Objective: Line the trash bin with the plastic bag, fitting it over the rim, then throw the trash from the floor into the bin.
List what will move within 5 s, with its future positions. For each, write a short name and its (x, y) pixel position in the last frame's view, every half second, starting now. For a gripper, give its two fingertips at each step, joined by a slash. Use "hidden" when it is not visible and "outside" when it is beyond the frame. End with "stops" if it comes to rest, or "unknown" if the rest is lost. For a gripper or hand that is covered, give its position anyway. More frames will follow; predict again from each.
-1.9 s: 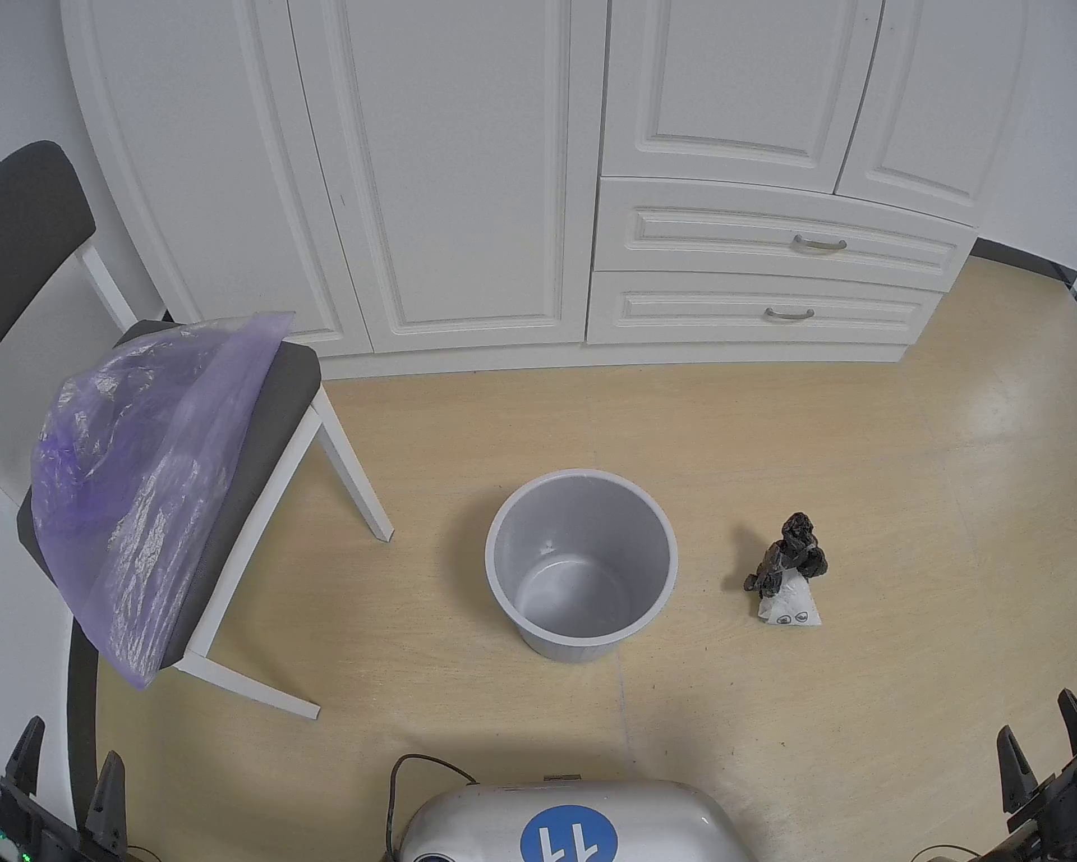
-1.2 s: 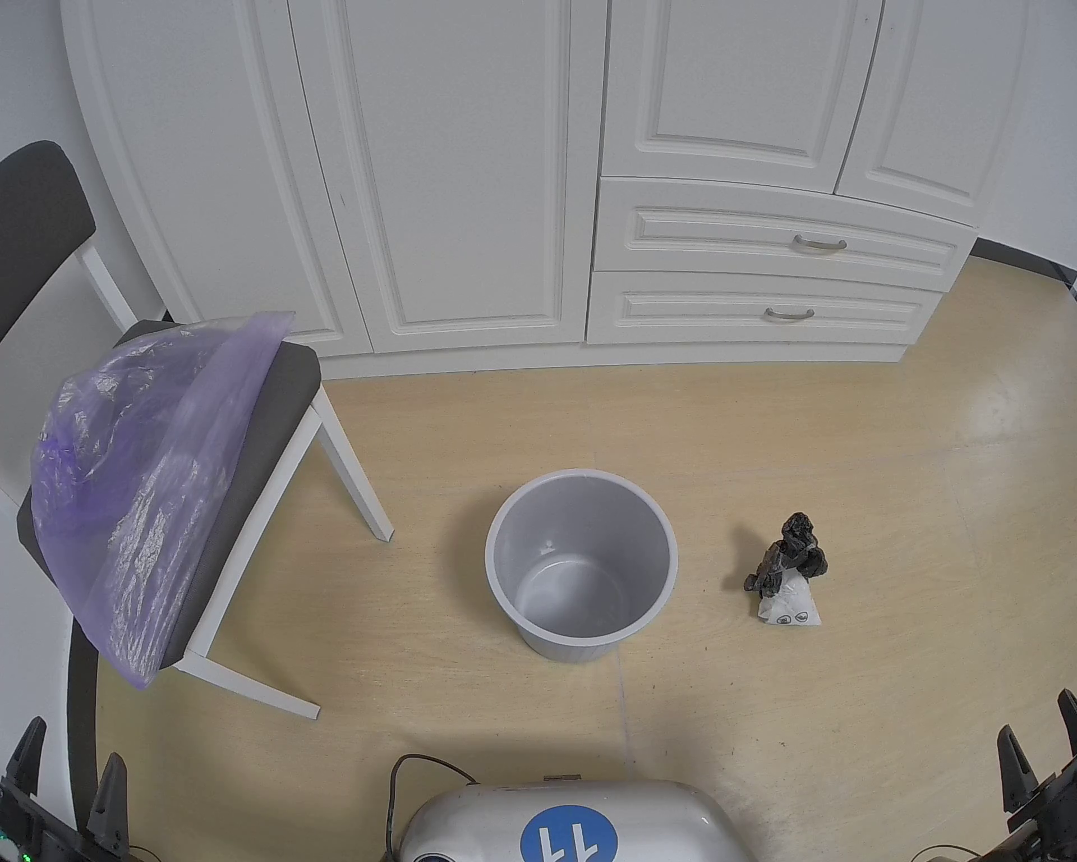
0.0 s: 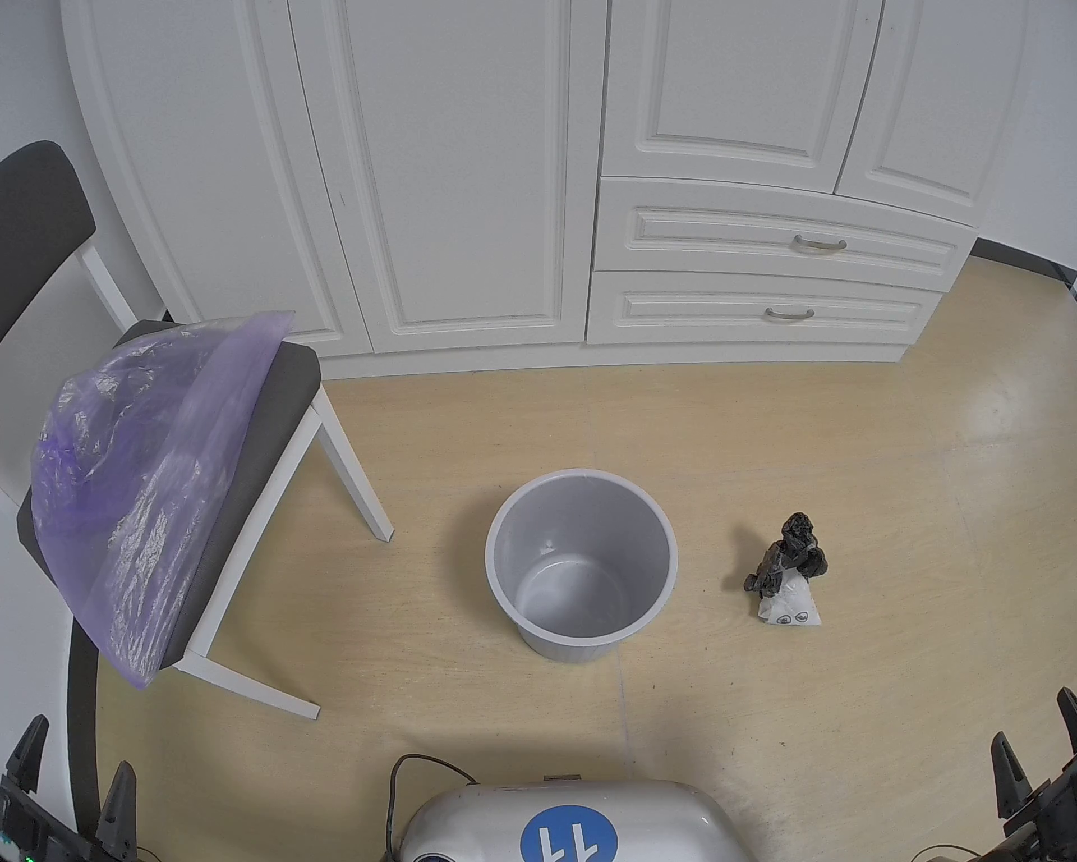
robot's left gripper: (49, 724)/(130, 768) (47, 726)/(121, 761) (11, 695)/(80, 732) outside/(26, 694) outside/(20, 527) (28, 417)/(112, 405) (98, 457)/(198, 494) (112, 499)/(200, 561) (113, 498)/(195, 562) (94, 501)/(171, 559) (78, 494)/(155, 554)
robot's right gripper: (999, 737)/(1061, 694) (1003, 732)/(1061, 696) (1003, 732)/(1061, 695) outside outside (1076, 462)/outside (1047, 464)/outside (1030, 495)/(1075, 502) (1024, 501)/(1070, 507) (1019, 505)/(1066, 511) (1010, 520)/(1058, 524)

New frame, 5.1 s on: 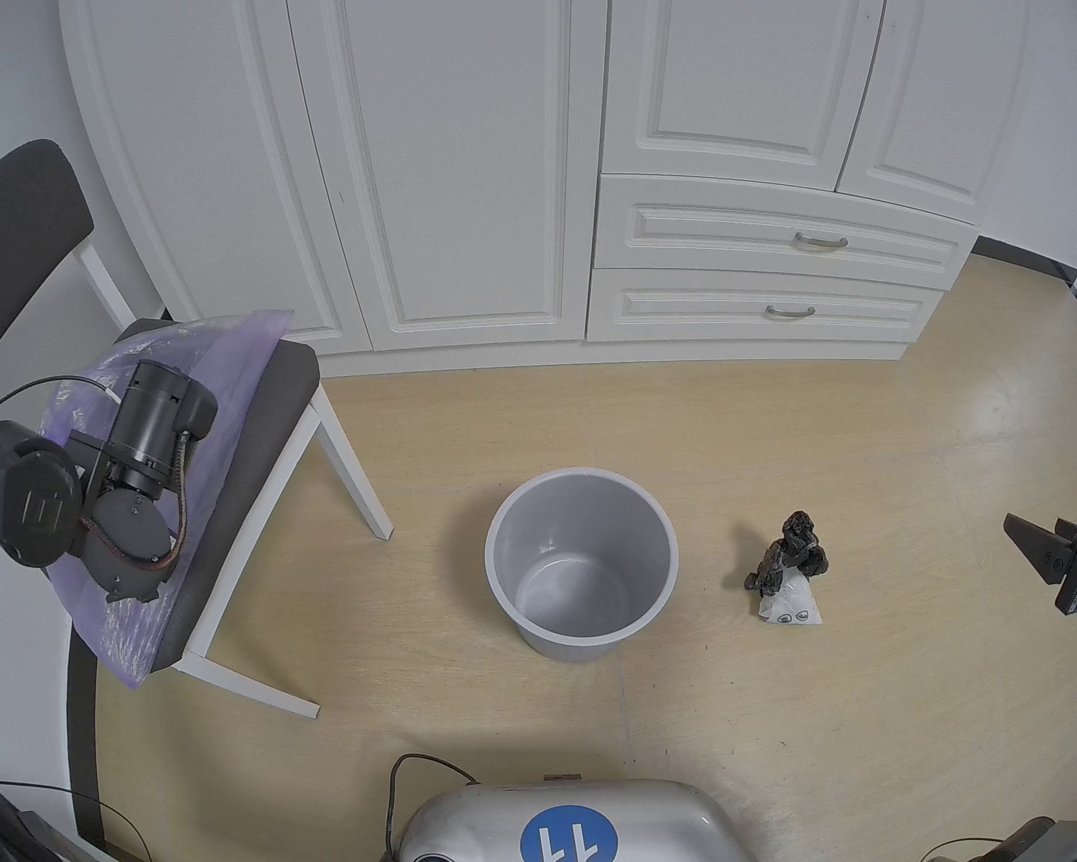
purple plastic bag: (143, 476) (143, 476) (143, 476) (143, 476) (143, 476) (143, 476) (143, 476) (121, 451) (134, 462) stops
gray and white chair: (162, 451) (162, 451) (162, 451) (162, 451) (162, 451) (162, 451) (162, 451) (140, 436) (160, 442) stops
robot's left gripper: (72, 489)/(147, 552) (28, 475)/(103, 549) (19, 456)/(97, 525) (38, 455)/(118, 523) (88, 471)/(169, 540) (160, 491)/(245, 562) (166, 507)/(250, 556) (119, 484)/(199, 511) (121, 467)/(205, 497) (124, 446)/(205, 509) (168, 436)/(238, 510)

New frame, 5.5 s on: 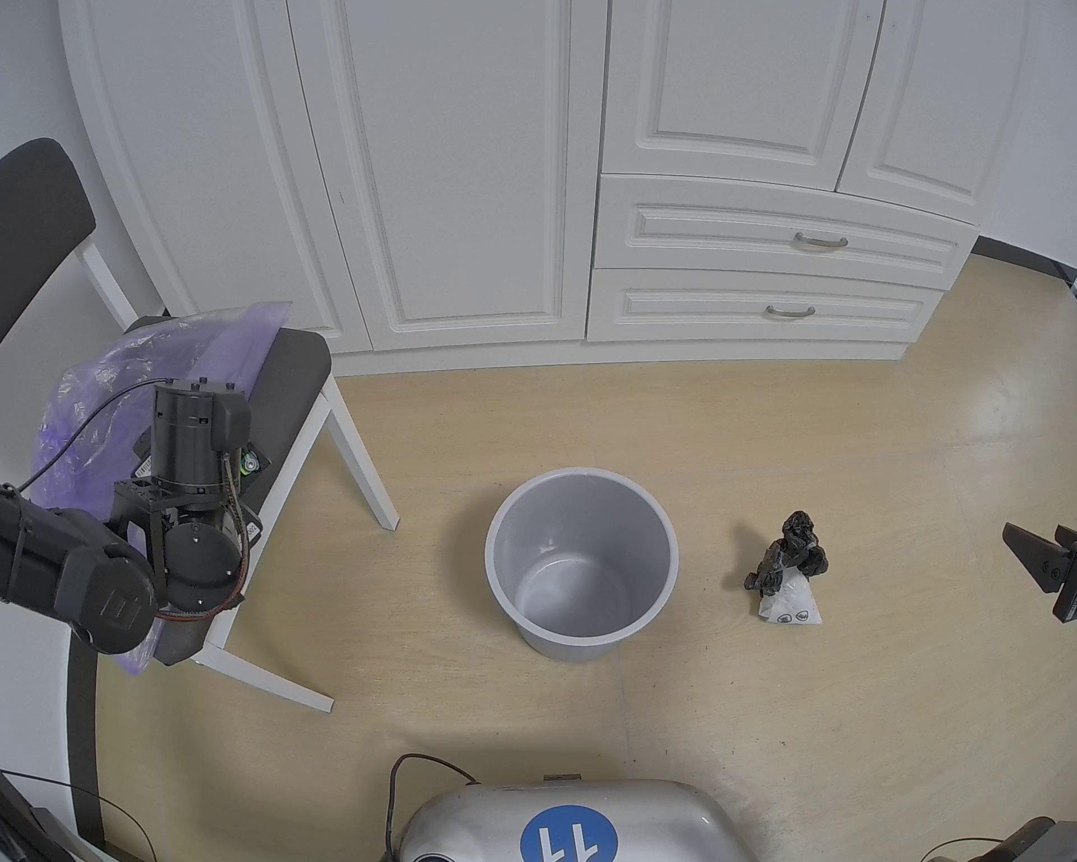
robot's left gripper: (164, 440)/(232, 512) (135, 436)/(204, 509) (127, 443)/(192, 513) (81, 405)/(147, 473) (49, 373)/(114, 436) (47, 345)/(114, 406) (132, 359)/(208, 438) (164, 420)/(236, 502) (162, 437)/(225, 518) (137, 450)/(195, 531) (140, 454)/(198, 534)
robot's right gripper: (1009, 530)/(1058, 531) (1007, 535)/(1057, 534) (1005, 539)/(1055, 538) (1005, 539)/(1055, 537) (1005, 539)/(1055, 538) (1005, 540)/(1055, 539) (1004, 540)/(1055, 539) (1001, 548)/(1052, 545) (997, 554)/(1049, 550) stops

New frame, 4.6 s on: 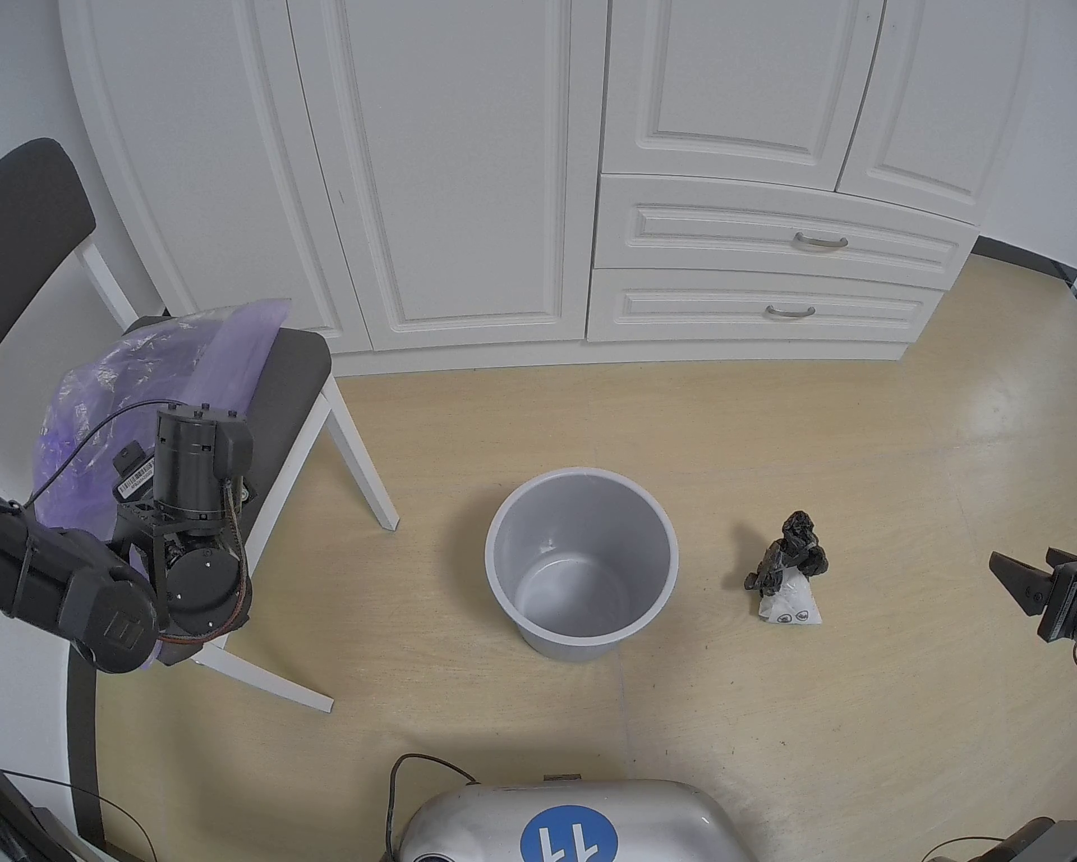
purple plastic bag: (145, 463) (145, 463) (145, 463) (138, 453) (136, 447) (142, 449) (148, 456) (151, 460) (151, 461) (147, 445) (142, 432)
robot's left gripper: (133, 454)/(189, 535) (142, 458)/(200, 538) (132, 467)/(188, 545) (100, 439)/(161, 518) (89, 425)/(154, 503) (116, 412)/(185, 490) (134, 416)/(204, 493) (163, 439)/(231, 518) (149, 480)/(213, 558) (122, 478)/(185, 556) (75, 444)/(139, 522)

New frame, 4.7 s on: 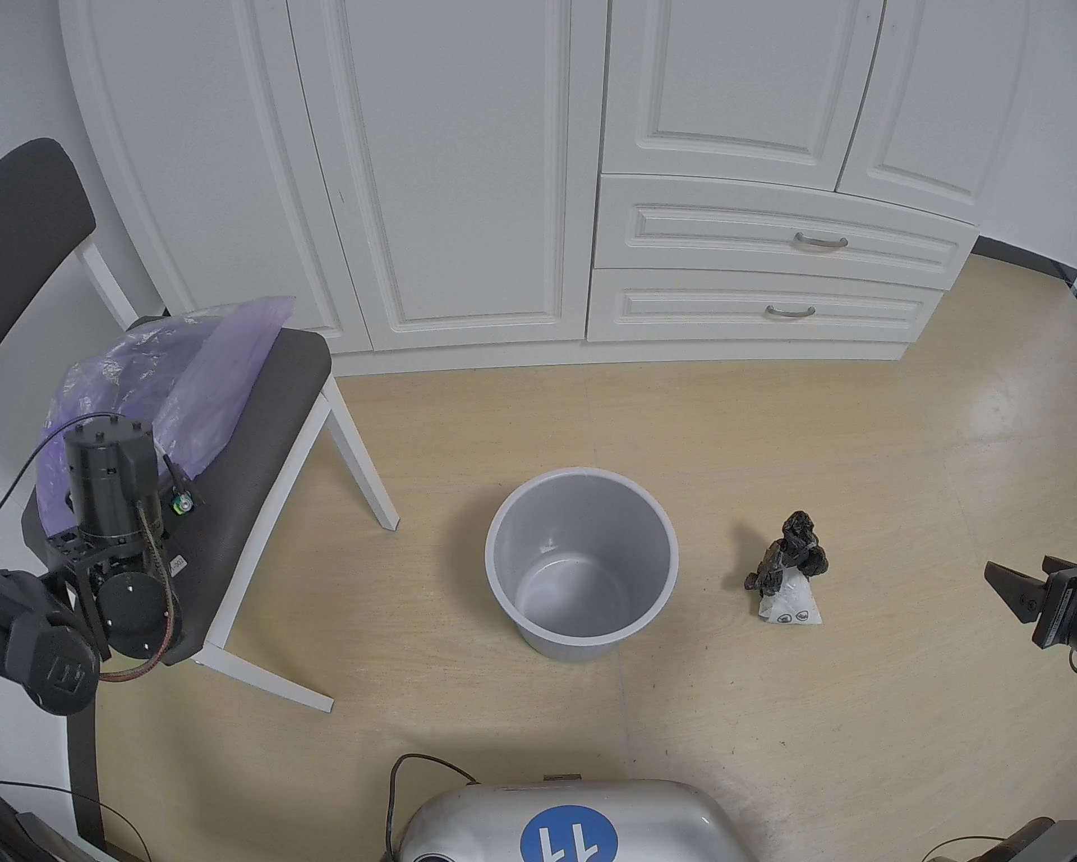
purple plastic bag: (145, 436) (140, 429) (146, 434) (155, 442) (160, 445) (159, 447) (157, 444) (154, 439) (154, 443) (169, 441) (230, 439)
robot's left gripper: (97, 455)/(158, 535) (75, 440)/(139, 520) (96, 439)/(164, 518) (119, 447)/(193, 520) (122, 448)/(198, 518) (121, 452)/(200, 516) (99, 454)/(166, 528) (100, 464)/(160, 538) (142, 499)/(147, 505) (153, 490)/(156, 494) (189, 451)/(194, 455)

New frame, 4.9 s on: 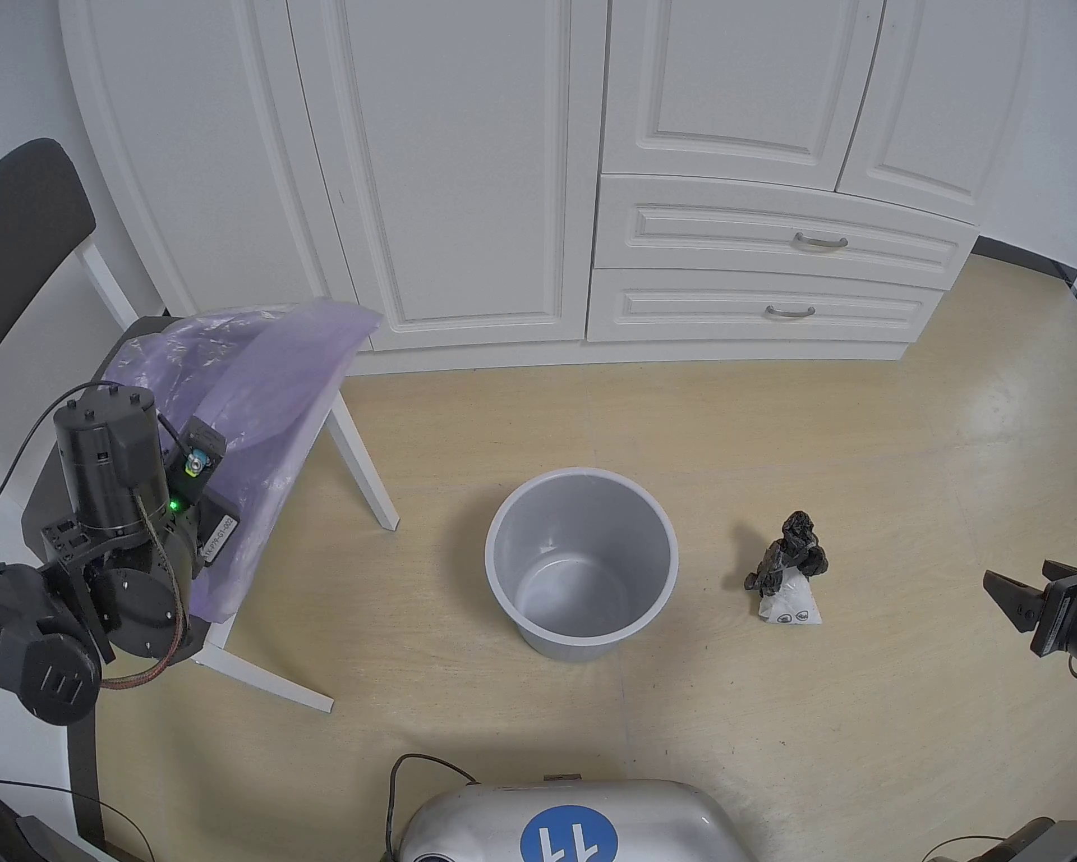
purple plastic bag: (214, 434) (294, 458) (374, 482) (418, 500) (463, 516) (489, 498) (492, 436) (498, 380) (503, 394) (502, 402) (510, 416)
robot's left gripper: (178, 456)/(183, 459) (267, 440)/(273, 443) (335, 432)/(342, 435) (369, 409)/(376, 412) (393, 392)/(400, 395) (412, 343)/(420, 344) (433, 256)/(442, 256) (432, 216)/(441, 216) (421, 220)/(430, 219) (443, 194)/(453, 193) (469, 210)/(480, 209)
robot's right gripper: (989, 577)/(1045, 566) (991, 572)/(1046, 563) (990, 568)/(1045, 559) (974, 564)/(1029, 551) (952, 556)/(1009, 553) (843, 628)/(906, 613) (746, 654)/(819, 633) (652, 620)/(728, 627) (659, 546)/(732, 571) (666, 527)/(736, 556) (645, 549)/(715, 577)

